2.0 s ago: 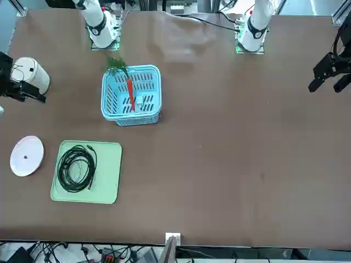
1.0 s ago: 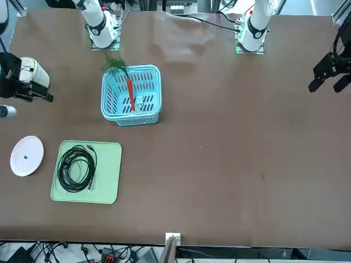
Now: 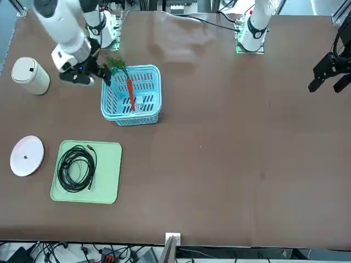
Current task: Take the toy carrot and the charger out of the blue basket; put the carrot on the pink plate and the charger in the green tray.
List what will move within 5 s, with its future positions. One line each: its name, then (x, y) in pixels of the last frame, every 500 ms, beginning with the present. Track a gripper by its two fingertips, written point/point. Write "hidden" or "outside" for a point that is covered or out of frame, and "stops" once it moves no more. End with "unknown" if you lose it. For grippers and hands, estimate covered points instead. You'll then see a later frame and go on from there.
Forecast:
left gripper: (94, 83)/(110, 85) (111, 82)/(124, 83) (119, 84)/(131, 84) (123, 85)/(134, 84) (125, 86)/(136, 84) (126, 86)/(137, 84) (126, 86)/(137, 85) (127, 87)/(138, 85) (127, 87)/(137, 85) (128, 86)/(133, 85) (128, 86)/(133, 85)

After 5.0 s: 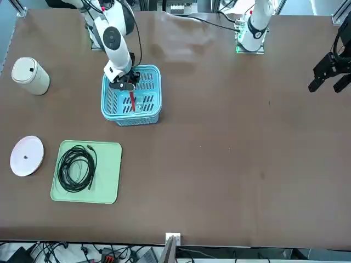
orange toy carrot: (128, 85) (127, 85) (123, 79) (115, 72) (98, 69) (60, 78) (32, 96) (18, 114) (13, 128) (16, 137) (17, 144)
left gripper: (128, 86)/(133, 85) (127, 84)/(132, 83) (122, 79)/(128, 78) (114, 72)/(120, 70) (96, 68)/(102, 67) (59, 77)/(67, 76) (31, 95)/(40, 95) (17, 114)/(26, 114) (12, 129)/(21, 129) (14, 137)/(23, 137) (15, 144)/(23, 144)

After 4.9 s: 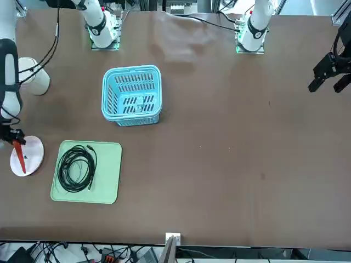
orange toy carrot: (16, 144) (19, 147) (20, 148) (27, 148) (31, 148) stops
left gripper: (15, 144)/(23, 143) (16, 147)/(25, 146) (18, 148)/(26, 147) (16, 147)/(30, 146) (15, 146)/(31, 146) (16, 144)/(34, 143) (18, 125)/(37, 126) (30, 104)/(49, 105) (58, 92)/(77, 94) (91, 86)/(107, 87) (116, 86)/(128, 86)

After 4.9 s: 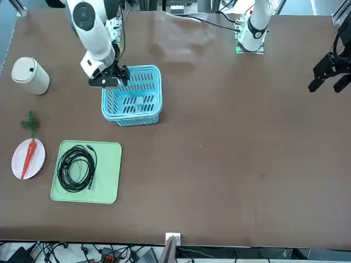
left gripper: (114, 85)/(127, 85) (122, 91)/(134, 91) (125, 98)/(136, 98) (129, 104)/(139, 103) (132, 107)/(142, 106) (135, 109)/(145, 108) (136, 110)/(146, 108) (137, 110)/(145, 108) (139, 110)/(142, 109) stops

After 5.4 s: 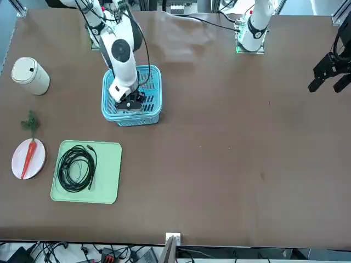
light blue charger with cable: (139, 104) (136, 96) (132, 82) (128, 69) (123, 60) (112, 67) (100, 90) (91, 115) (90, 135) (93, 145) (97, 150)
left gripper: (137, 106)/(140, 105) (133, 94)/(136, 94) (128, 77)/(131, 77) (123, 60)/(126, 60) (114, 50)/(118, 49) (102, 57)/(106, 56) (89, 81)/(93, 80) (79, 110)/(83, 110) (80, 132)/(83, 131) (86, 143)/(90, 142) (90, 148)/(94, 147)

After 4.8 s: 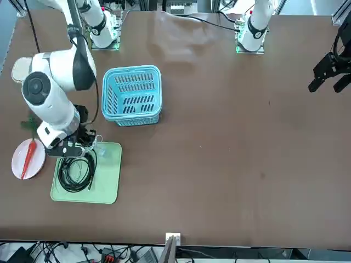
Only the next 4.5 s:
light blue charger with cable: (96, 147) (97, 152) (94, 152) (95, 157) (97, 168) (99, 176) stops
left gripper: (89, 146)/(93, 145) (91, 150)/(95, 149) (86, 153)/(89, 153) (87, 160)/(91, 159) (85, 164)/(95, 164) (78, 160)/(94, 159) (69, 149)/(87, 148) (55, 124)/(75, 123) (44, 102)/(65, 101) (44, 101)/(66, 101)

